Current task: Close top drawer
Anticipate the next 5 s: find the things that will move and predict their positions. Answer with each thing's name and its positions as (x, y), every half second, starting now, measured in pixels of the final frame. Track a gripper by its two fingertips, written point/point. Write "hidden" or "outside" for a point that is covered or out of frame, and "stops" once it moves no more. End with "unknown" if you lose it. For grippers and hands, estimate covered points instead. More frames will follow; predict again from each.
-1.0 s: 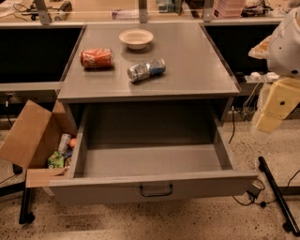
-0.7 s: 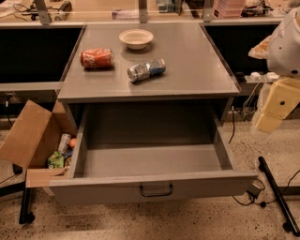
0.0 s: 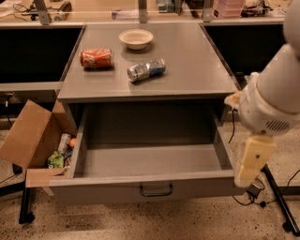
grey top drawer: (153, 155) (153, 155) (153, 155) (153, 155) (153, 155) (153, 155) (153, 155) (153, 155) (153, 155) (152, 148) (151, 141)
gripper with yellow fingers: (241, 185)/(225, 101) (229, 210)/(216, 157) (221, 219)/(220, 210) (221, 219)/(220, 210) (219, 216)/(218, 206) (215, 210)/(214, 201) (209, 203)/(208, 195) (210, 204)/(208, 194) (210, 207)/(208, 191) (213, 207)/(207, 182) (215, 208)/(206, 174)

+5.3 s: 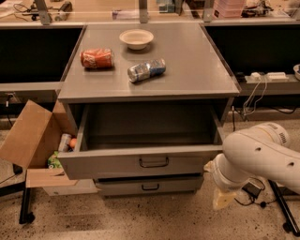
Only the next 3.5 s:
grey top drawer: (151, 136) (151, 136) (151, 136) (151, 135) (150, 132) (150, 128) stops
gripper with yellow fingers: (217, 208)/(205, 168) (211, 193)/(204, 166) (206, 179)/(203, 164) (202, 168)/(201, 161) (201, 163)/(201, 157) (202, 159)/(202, 153) stops

